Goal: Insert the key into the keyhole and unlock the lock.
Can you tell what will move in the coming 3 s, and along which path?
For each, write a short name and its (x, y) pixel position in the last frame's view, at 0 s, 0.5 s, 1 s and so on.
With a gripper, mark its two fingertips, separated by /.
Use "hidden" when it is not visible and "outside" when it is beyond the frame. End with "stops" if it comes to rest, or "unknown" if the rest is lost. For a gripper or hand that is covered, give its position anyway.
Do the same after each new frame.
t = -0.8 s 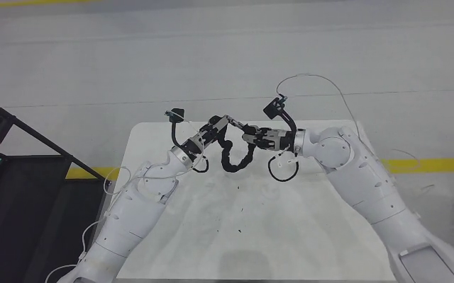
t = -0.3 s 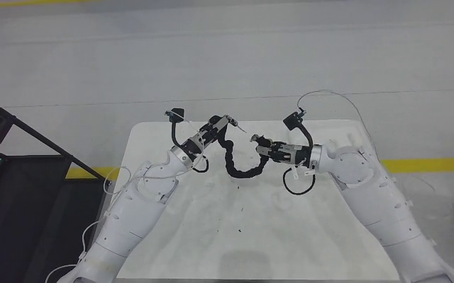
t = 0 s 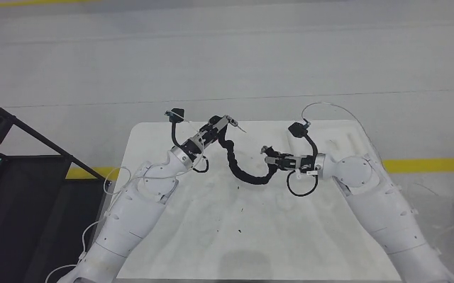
black fabric-covered chain lock: (242, 160) (245, 166) (245, 179) (245, 182) stops
robot's left gripper: (226, 118)/(226, 118) (226, 120)/(226, 120) (221, 146)/(221, 146) (220, 154)/(220, 154) (206, 151)/(232, 147) (218, 123)/(245, 124) (212, 111)/(222, 119)
robot's right gripper: (263, 160)/(264, 160) (269, 173)/(269, 173) (270, 178)/(270, 178) (270, 183)/(271, 183) (260, 178)/(285, 183) (266, 157)/(277, 167) (313, 133)/(285, 149)

